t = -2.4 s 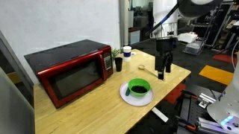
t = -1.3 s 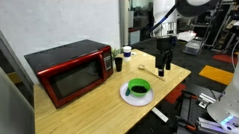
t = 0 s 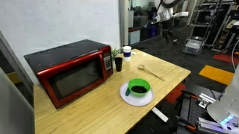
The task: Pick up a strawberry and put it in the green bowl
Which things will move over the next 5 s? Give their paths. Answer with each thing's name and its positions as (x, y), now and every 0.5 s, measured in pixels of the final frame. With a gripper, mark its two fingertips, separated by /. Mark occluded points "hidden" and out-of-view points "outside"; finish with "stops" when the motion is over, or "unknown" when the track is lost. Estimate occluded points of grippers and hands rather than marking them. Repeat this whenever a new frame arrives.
gripper: (168, 43)/(175, 45) (165, 45)/(174, 45) (158, 52)/(168, 53) (153, 61)/(163, 63) (150, 67)/(161, 69) (150, 68)/(161, 69) (148, 72)/(159, 72) (145, 77)/(156, 77) (143, 81)/(153, 82) (142, 82)/(152, 84) (143, 80)/(155, 82)

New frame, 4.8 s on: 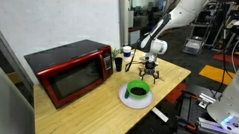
gripper: (143, 82)/(154, 84) (143, 77)/(155, 80) (142, 78)/(153, 81) (139, 80)/(150, 82) (137, 82)/(147, 85) (136, 85)/(147, 87) (138, 86)/(143, 87) (138, 85)/(144, 87) (141, 81)/(146, 82) (143, 74)/(149, 76) (144, 79)/(150, 81)

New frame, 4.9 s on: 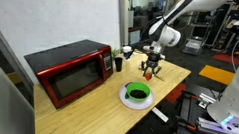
red strawberry: (148, 77) (148, 80) (146, 79) (143, 77) (142, 77) (142, 77) (142, 77) (140, 77) (136, 78) (135, 83) (135, 86)
gripper: (144, 76)/(150, 78) (145, 82)/(152, 84) (142, 77)/(149, 81) (140, 74)/(145, 78) (140, 76)/(145, 80) (140, 76)/(145, 80) (140, 76)/(145, 80) (138, 74)/(142, 78) (136, 76)/(138, 80) (135, 81)/(136, 85) (135, 85)/(137, 89)

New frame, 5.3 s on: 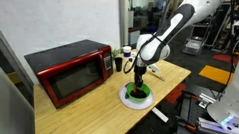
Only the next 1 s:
red strawberry: (135, 88) (137, 92) (137, 93)

